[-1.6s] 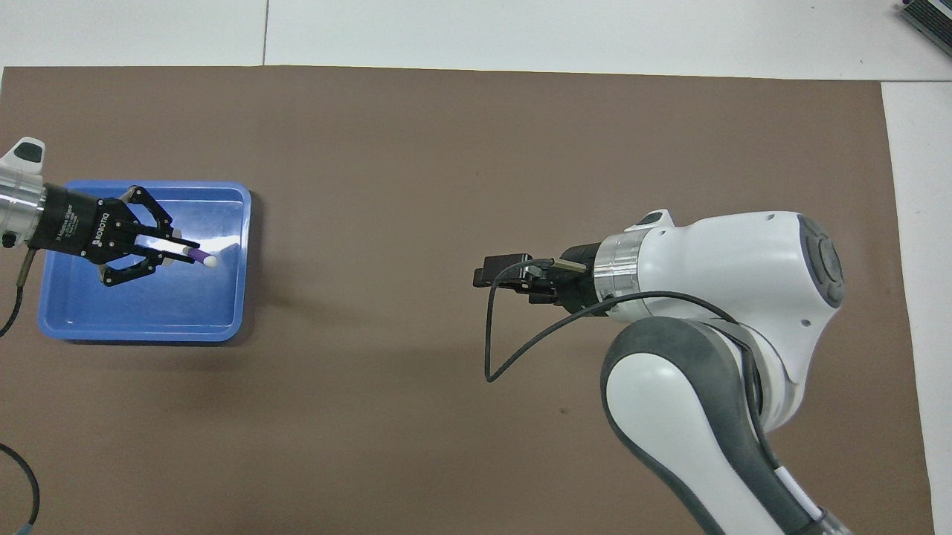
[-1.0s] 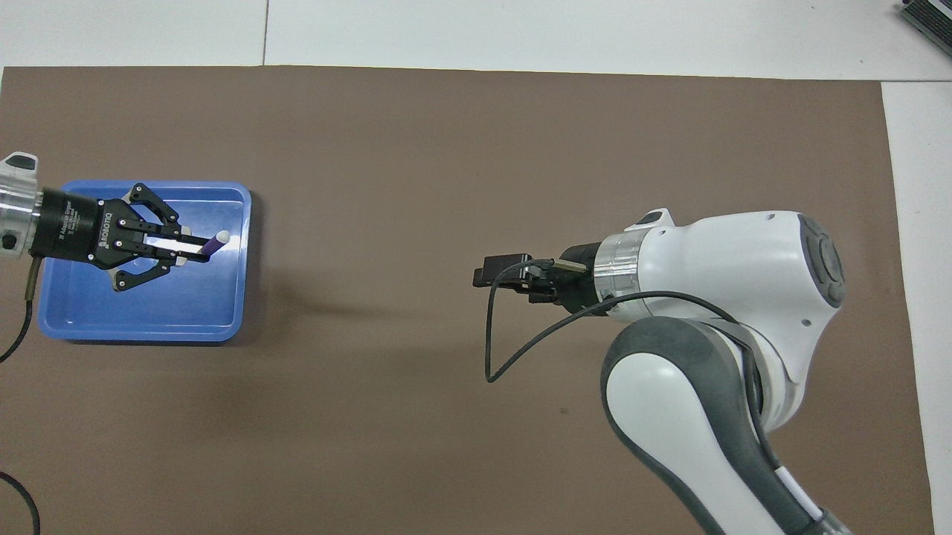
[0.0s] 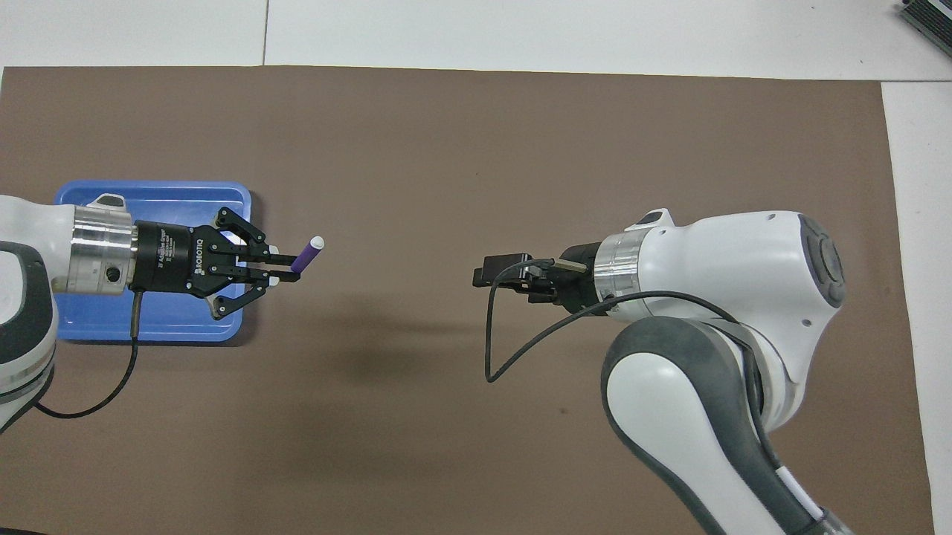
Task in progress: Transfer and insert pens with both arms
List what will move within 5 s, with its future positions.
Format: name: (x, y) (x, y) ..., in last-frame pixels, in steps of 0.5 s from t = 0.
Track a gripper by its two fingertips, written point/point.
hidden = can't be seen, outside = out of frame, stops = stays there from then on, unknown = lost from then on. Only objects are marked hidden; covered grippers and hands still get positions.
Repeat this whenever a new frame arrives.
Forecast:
purple pen with white end: (303, 259) (327, 265) (350, 273) (367, 281) (373, 286) (383, 298) (407, 308) (395, 313) stops
robot's left gripper: (295, 261)/(295, 272) (311, 265)/(312, 277) (346, 277)/(347, 288) (357, 282)/(359, 293) (363, 286)/(365, 298) (376, 297)/(377, 308) (396, 301)/(396, 313) (387, 309)/(387, 320) (389, 303)/(388, 315) (381, 297)/(380, 309) (381, 297)/(380, 309)
robot's right gripper: (528, 294)/(477, 279) (527, 294)/(477, 279) (498, 305)/(445, 287) (417, 322)/(352, 313) (414, 308)/(352, 296) (480, 332)/(420, 320) (528, 347)/(467, 338) (527, 351)/(466, 342) (520, 353)/(459, 345) stops

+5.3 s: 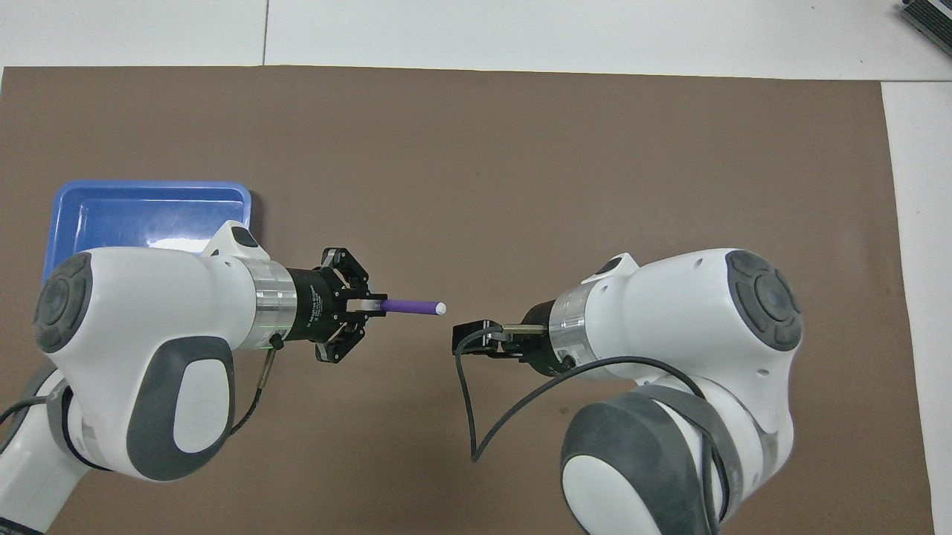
purple pen with white end: (397, 306) (392, 301) (390, 299) (388, 297) (384, 296) (384, 296) (384, 296) (382, 296) (391, 296) (421, 305) (580, 316)
robot's left gripper: (380, 296)/(380, 308) (375, 291)/(374, 303) (373, 290)/(373, 302) (373, 288)/(372, 300) (369, 285)/(369, 297) (369, 286)/(369, 298) (370, 287)/(369, 299) (366, 286)/(365, 298) (362, 282)/(362, 300) (350, 254)/(350, 322) (317, 241)/(312, 309)
robot's right gripper: (518, 354)/(458, 347) (515, 350)/(455, 342) (495, 332)/(437, 316) (451, 301)/(400, 282) (425, 309)/(374, 293) (423, 298)/(382, 287) (419, 292)/(389, 285) (410, 291)/(398, 288) (407, 290)/(395, 287) (416, 300)/(405, 298) (586, 308)/(574, 311)

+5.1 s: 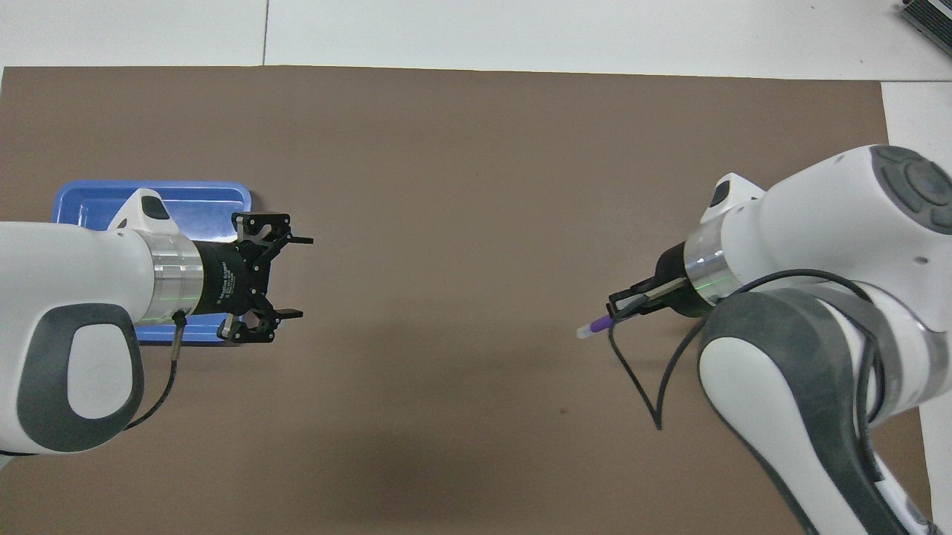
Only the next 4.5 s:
purple pen with white end: (616, 318) (750, 296) (776, 291) (763, 299) (752, 302) stops
robot's left gripper: (305, 240)/(297, 307) (244, 257)/(207, 308) (190, 269)/(134, 295) (166, 265)/(103, 280) (161, 251)/(96, 265) (155, 247)/(89, 260) (120, 238)/(39, 243) (98, 240)/(11, 238) (94, 248)/(4, 240) (95, 247)/(5, 239)
robot's right gripper: (626, 307)/(614, 310) (770, 276)/(761, 286) (791, 272)/(784, 282) (783, 282)/(769, 299) (819, 264)/(765, 304) (837, 264)/(769, 297) (807, 258)/(739, 286) (821, 254)/(751, 278) (841, 239)/(769, 260) (856, 236)/(783, 253)

